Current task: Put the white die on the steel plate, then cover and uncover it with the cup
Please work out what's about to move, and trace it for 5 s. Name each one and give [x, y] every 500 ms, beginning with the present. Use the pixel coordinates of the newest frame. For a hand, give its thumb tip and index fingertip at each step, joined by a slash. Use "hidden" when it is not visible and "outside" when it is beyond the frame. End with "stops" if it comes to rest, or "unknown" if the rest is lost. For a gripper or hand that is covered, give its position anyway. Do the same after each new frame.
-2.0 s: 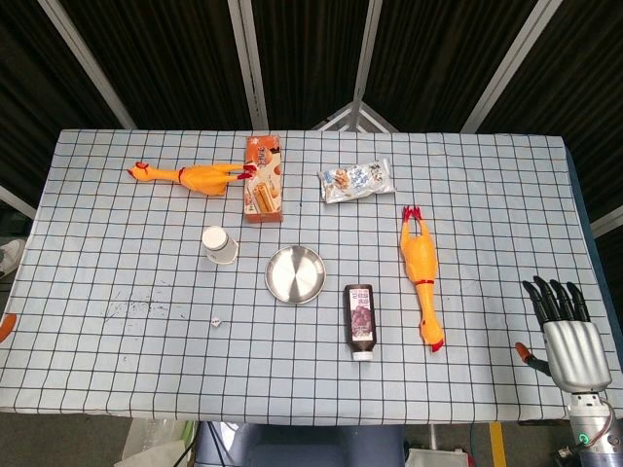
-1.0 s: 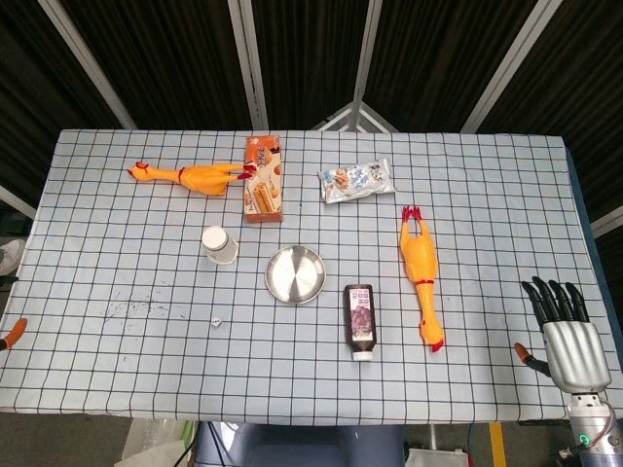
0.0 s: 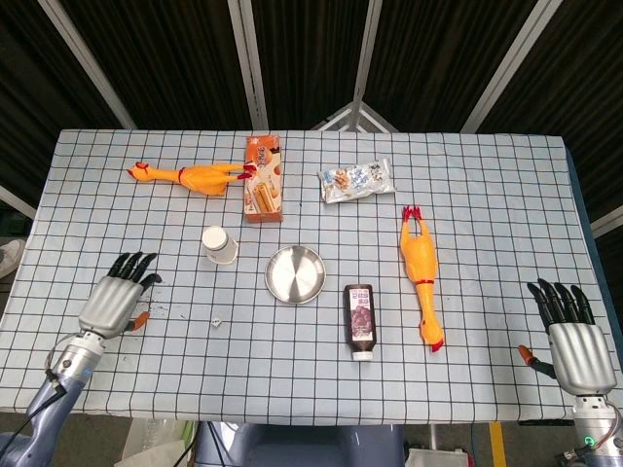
left robot hand: [147, 313]/[161, 280] [193, 330]/[208, 298] [204, 332]/[221, 305] [215, 332]/[231, 309] [214, 332]/[224, 315] [218, 330]/[225, 318] [214, 328]/[223, 314] [215, 329]/[224, 315] [213, 326]/[221, 315] stops

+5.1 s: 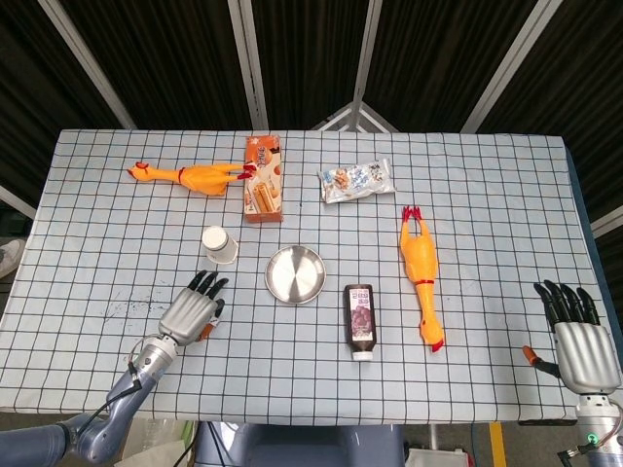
small white die: [214, 321] [220, 318] [249, 301] [278, 280] [290, 271] [296, 267] stops
left robot hand: [211, 325]/[217, 316] [216, 323]/[223, 313] [246, 305]/[252, 296] [276, 285]/[280, 275] [288, 276]/[291, 265] [294, 275]/[298, 259] [283, 278]/[289, 249] [220, 262]/[231, 215] [178, 243]/[181, 202] [203, 231]/[206, 196] [213, 252]/[219, 206]

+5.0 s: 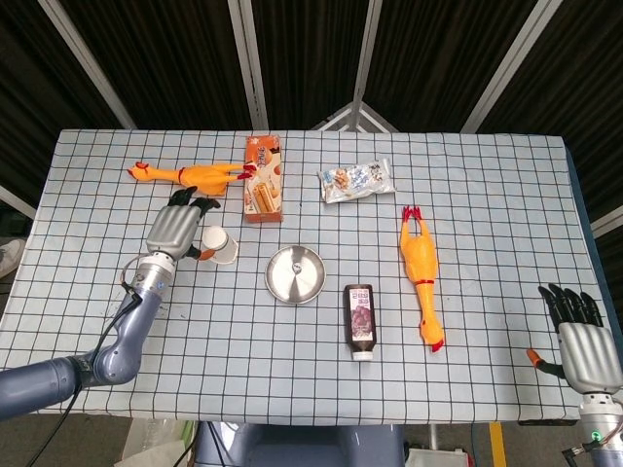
left robot hand: [213, 252]/[219, 206] [208, 258]/[215, 212] [213, 260]/[219, 217] [219, 261]/[226, 220] [216, 257]/[223, 221] [217, 257]/[224, 225] stops

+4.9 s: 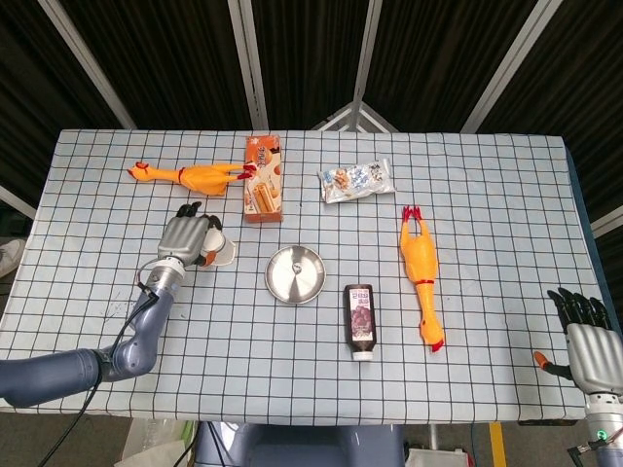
round steel plate: [295, 274] [295, 274] [295, 274] [295, 274] [295, 274] [295, 274] [300, 277] [308, 288] [305, 283] [307, 284] [312, 294]
white paper cup: [218, 247] [227, 238] [265, 248] [293, 262] [298, 265] [300, 267] [307, 272] [314, 285] [305, 275] [310, 279] [317, 290]
left robot hand: [214, 253]/[221, 230] [221, 245]/[228, 219] [258, 256]/[267, 229] [288, 268]/[298, 243] [294, 271]/[303, 246] [299, 273]/[308, 249] [310, 279]/[320, 256] [317, 292]/[327, 270] [306, 282]/[315, 259] [312, 287]/[323, 264] [317, 297]/[328, 274]
right robot hand: [535, 353]/[548, 291] [535, 353]/[546, 291] [536, 347]/[549, 286] [541, 322]/[555, 261] [545, 313]/[560, 251] [547, 313]/[562, 252] [548, 316]/[565, 254] [548, 319]/[565, 257] [547, 323]/[563, 260] [548, 325]/[564, 263] [548, 328]/[564, 265]

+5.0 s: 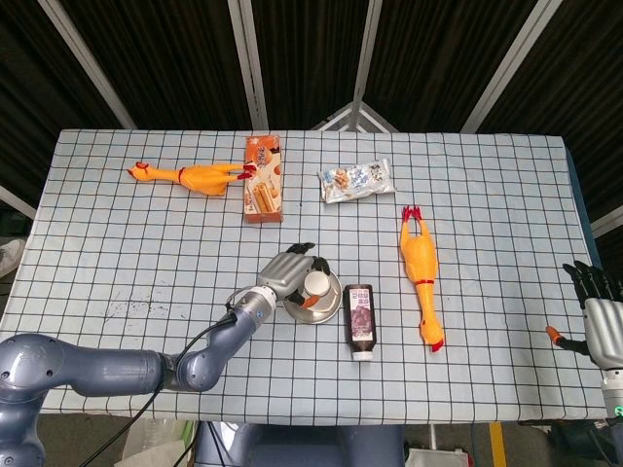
round steel plate: [312, 295] [307, 288] [309, 290] [308, 289] [310, 292] [309, 291] [310, 291] [309, 291] [300, 286] [294, 283] [294, 283]
white paper cup: [317, 291] [308, 281] [312, 285] [306, 280] [309, 283] [311, 287] [310, 286] [304, 283] [299, 277] [312, 282] [293, 257]
left robot hand: [317, 298]/[328, 274] [308, 288]/[319, 265] [314, 294]/[324, 271] [308, 288]/[317, 265] [311, 292]/[320, 269] [314, 296]/[324, 275] [313, 296]/[322, 273] [307, 292]/[315, 270] [304, 286]/[311, 264] [315, 291]/[324, 270] [293, 269]/[304, 243]

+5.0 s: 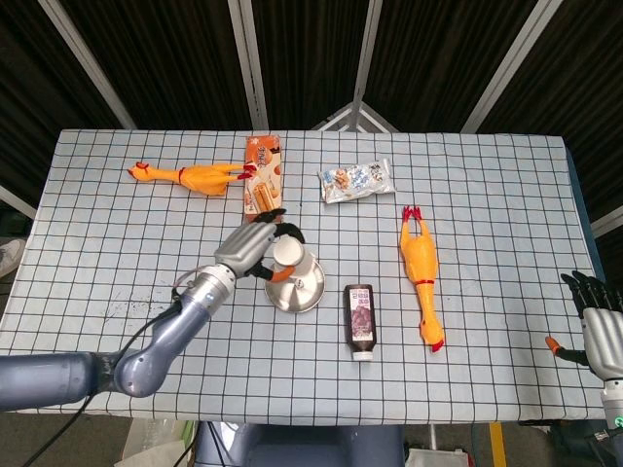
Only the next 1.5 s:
white paper cup: [293, 257] [209, 233] [228, 246] [229, 248]
left robot hand: [293, 269]/[304, 243] [212, 240]/[217, 217] [231, 253]/[236, 232] [231, 255]/[236, 234]

